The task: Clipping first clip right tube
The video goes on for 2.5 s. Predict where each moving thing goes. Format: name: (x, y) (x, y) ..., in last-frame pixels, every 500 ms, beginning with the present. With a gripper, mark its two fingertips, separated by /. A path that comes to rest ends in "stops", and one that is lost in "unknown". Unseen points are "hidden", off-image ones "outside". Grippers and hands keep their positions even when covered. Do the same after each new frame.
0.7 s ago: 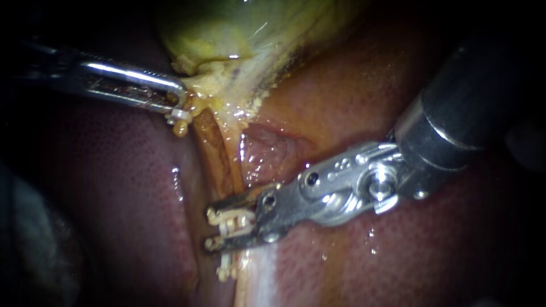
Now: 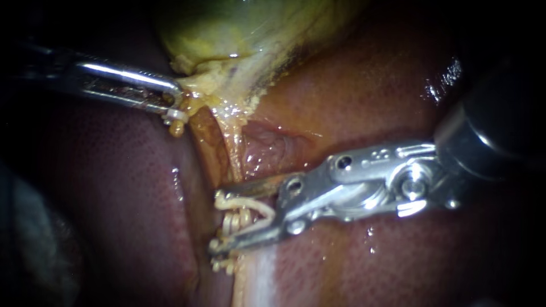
white surgical clip: (242, 218) (286, 209) (258, 215) (231, 221) (214, 228) (206, 231)
thin orange tissue tube: (241, 205) (241, 205) (237, 205) (234, 205) (224, 205) (219, 206)
right gripper: (216, 196)/(210, 252) (257, 188)/(251, 241) (231, 196)/(225, 244) (206, 203)/(199, 246) (187, 210)/(180, 255) (177, 217)/(172, 251)

